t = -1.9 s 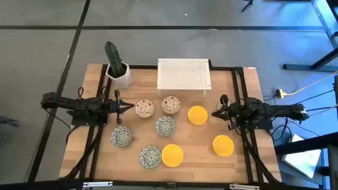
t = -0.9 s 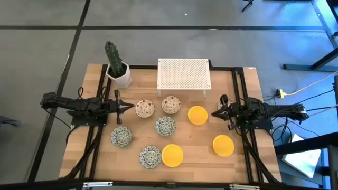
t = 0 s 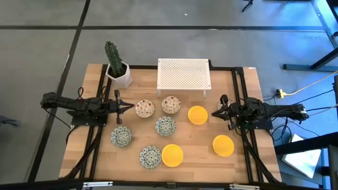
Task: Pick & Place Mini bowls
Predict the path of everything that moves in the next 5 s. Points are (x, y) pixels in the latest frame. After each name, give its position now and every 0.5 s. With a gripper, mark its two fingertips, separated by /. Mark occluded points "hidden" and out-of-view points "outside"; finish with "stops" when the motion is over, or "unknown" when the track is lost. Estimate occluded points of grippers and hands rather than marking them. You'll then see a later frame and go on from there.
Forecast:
robot's right gripper: (212, 116)/(211, 115) (212, 116)/(211, 115) (212, 116)/(211, 115) (212, 116)/(211, 115) (212, 116)/(211, 115) (212, 116)/(211, 115) (212, 116)/(211, 115) (212, 116)/(212, 115) (212, 115)/(212, 114) (214, 107)/(214, 106) (201, 99)/(202, 98)

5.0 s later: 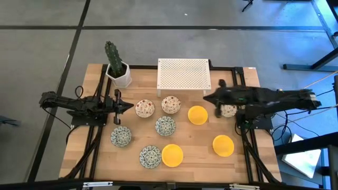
yellow bowl: (198, 115) (198, 115) (198, 115) (198, 115) hidden hidden hidden (192, 111) (183, 110) (205, 98) (204, 97)
robot's right gripper: (201, 99)/(202, 98) (195, 115)/(195, 107) (194, 121)/(193, 112) (193, 124)/(192, 115) (194, 123)/(193, 115) (197, 125)/(196, 117) (198, 121)/(198, 120) (193, 121)/(193, 121) (187, 122)/(187, 122) (206, 111)/(206, 111) (206, 112)/(206, 112)

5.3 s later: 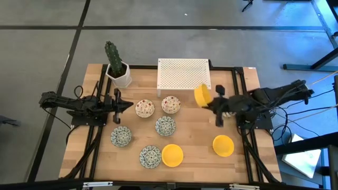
yellow bowl: (203, 96) (191, 78) hidden (173, 57) (170, 61) (170, 67) (169, 69) stops
robot's right gripper: (201, 106)/(201, 106) (189, 89)/(189, 88) (174, 72)/(174, 72) (173, 67)/(173, 67) (171, 71)/(171, 70) (172, 74)/(172, 74) (172, 79)/(172, 79) (172, 82)/(172, 81) (170, 82)/(169, 78) (171, 77)/(170, 73) (187, 83)/(186, 77)

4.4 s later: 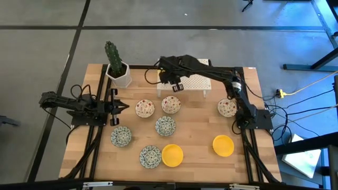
robot's left gripper: (129, 106)/(129, 107) (129, 106)/(129, 106) (129, 106)/(129, 106) (129, 106)/(129, 106) (130, 106)/(130, 107) (131, 104)/(131, 104) (131, 103)/(131, 104) (132, 104)/(132, 104) (134, 102)/(134, 102) (138, 100)/(138, 100) (139, 104)/(139, 104)
robot's right gripper: (171, 78)/(170, 74) (182, 81)/(181, 76) (201, 89)/(200, 83) (191, 100)/(190, 95) (188, 108)/(188, 102) (191, 105)/(190, 100) (192, 101)/(192, 96) (192, 99)/(192, 94) (192, 100)/(193, 95) (192, 99)/(192, 94) (189, 101)/(189, 96)

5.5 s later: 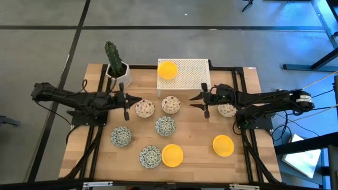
red floral bowl with green outside: (145, 108) (145, 108) (145, 108) (145, 108) (145, 108) (146, 106) (141, 98) (133, 79) (133, 63) (164, 62) (189, 55)
robot's left gripper: (142, 99)/(142, 99) (144, 110)/(144, 110) (147, 114)/(147, 120) (146, 115)/(145, 122) (145, 116)/(145, 120) (143, 114)/(143, 115) (144, 108)/(144, 109) (142, 88)/(142, 89) (131, 73)/(131, 73) (166, 70)/(166, 71) (191, 63)/(191, 64)
robot's right gripper: (190, 104)/(190, 99) (190, 104)/(190, 99) (190, 105)/(190, 100) (190, 105)/(190, 101) (191, 105)/(190, 101) (191, 106)/(190, 101) (191, 106)/(190, 102) (190, 107)/(190, 102) (190, 107)/(190, 102) (190, 107)/(189, 102) (196, 130)/(193, 126)

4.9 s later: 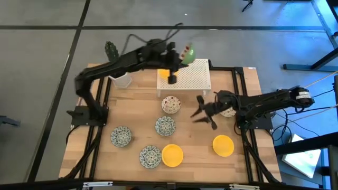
red floral bowl with green outside: (187, 54) (195, 61) (197, 67) (196, 70) (194, 72) stops
robot's left gripper: (188, 64)/(188, 64) (195, 70)/(195, 70) (195, 74)/(195, 74) (192, 78)/(192, 78) (190, 80)/(190, 81) (190, 81)/(189, 83) (193, 79)/(190, 83) (171, 69)/(170, 76) (136, 71)/(136, 71) (138, 86)/(138, 86) (134, 82)/(134, 82)
robot's right gripper: (193, 122)/(190, 118) (207, 151)/(203, 147) (209, 152)/(205, 148) (212, 154)/(207, 150) (212, 154)/(207, 151) (212, 154)/(208, 150) (212, 154)/(208, 151) (212, 154)/(208, 151) (209, 152)/(205, 148) (198, 138)/(196, 133) (192, 120)/(191, 118)

